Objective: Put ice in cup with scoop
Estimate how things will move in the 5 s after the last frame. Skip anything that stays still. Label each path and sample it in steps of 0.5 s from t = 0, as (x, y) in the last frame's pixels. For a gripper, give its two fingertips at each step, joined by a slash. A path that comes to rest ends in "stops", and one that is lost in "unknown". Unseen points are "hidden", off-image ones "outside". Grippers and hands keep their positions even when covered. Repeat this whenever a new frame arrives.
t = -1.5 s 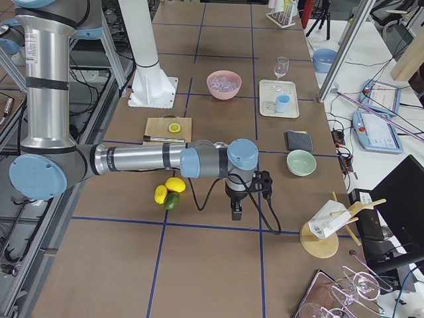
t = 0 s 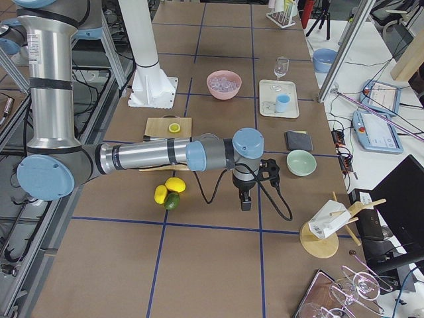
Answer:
robot's left gripper: outside outside (256, 8)/(247, 12) (248, 39)/(236, 40) (239, 62)/(226, 61) (237, 71)/(224, 72) stops
robot's right gripper: (241, 185)/(244, 207) (239, 185)/(244, 207) (239, 180)/(245, 201) (241, 174)/(247, 194) (239, 158)/(245, 177) (234, 140)/(237, 157) (219, 133)/(219, 149) (205, 137)/(203, 151) (200, 144)/(199, 154) (198, 146)/(197, 154) (197, 148)/(196, 152)

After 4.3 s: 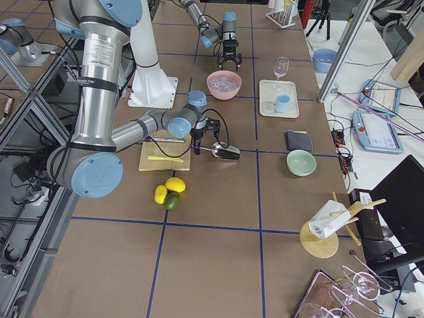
metal scoop: (222, 151) (223, 148) (224, 145) (224, 134) (225, 115) (223, 98) (221, 84) (219, 84) stops
robot's right gripper: (199, 145)/(198, 154) (197, 148)/(196, 153) (198, 145)/(198, 148) (202, 138)/(203, 141) (203, 128)/(206, 131) (204, 105)/(207, 108) (201, 91)/(204, 93) (200, 89)/(203, 90) (201, 87)/(204, 89) stops

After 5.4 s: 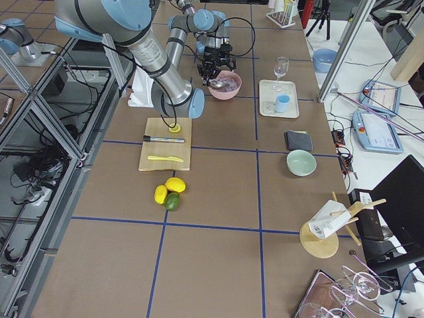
metal scoop: (217, 83) (217, 84) (218, 84) (220, 83) (222, 83) (229, 80) (238, 77) (248, 78) (260, 90) (272, 101) (272, 100)
robot's right gripper: (204, 86)/(207, 87) (205, 88)/(208, 89) (204, 89)/(208, 90) (205, 91)/(208, 91) (205, 95)/(208, 96) (207, 92)/(210, 93) (215, 87)/(218, 89) (232, 93)/(235, 94) (249, 103)/(251, 105) (255, 109)/(258, 111) (256, 105)/(260, 107)

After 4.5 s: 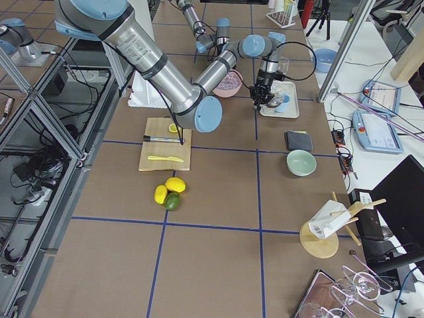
metal scoop: (272, 101) (272, 100) (275, 98) (279, 95) (284, 92) (281, 96) (267, 108) (248, 125) (235, 138) (229, 148) (225, 155)
robot's right gripper: (254, 109)/(257, 111) (256, 105)/(259, 107) (257, 104)/(260, 106) (259, 102)/(262, 104) (263, 95)/(266, 98) (254, 100)/(256, 103) (230, 111)/(230, 114) (213, 121)/(213, 124) (206, 139)/(205, 142) (199, 151)/(198, 154) (198, 155)/(198, 158)

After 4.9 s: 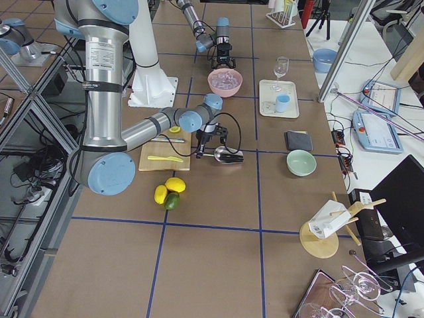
robot's left gripper: (231, 76)/(217, 77) (231, 76)/(217, 76) (231, 75)/(217, 76) (231, 74)/(217, 75) (236, 69)/(223, 70) (246, 58)/(234, 61) (258, 28)/(249, 32) (257, 3)/(253, 8) outside outside outside
robot's right gripper: (198, 155)/(198, 158) (202, 146)/(200, 157) (221, 144)/(222, 158) (229, 166)/(234, 183) (206, 197)/(209, 219) (199, 203)/(198, 227) (200, 203)/(198, 227) (205, 202)/(203, 226) stops

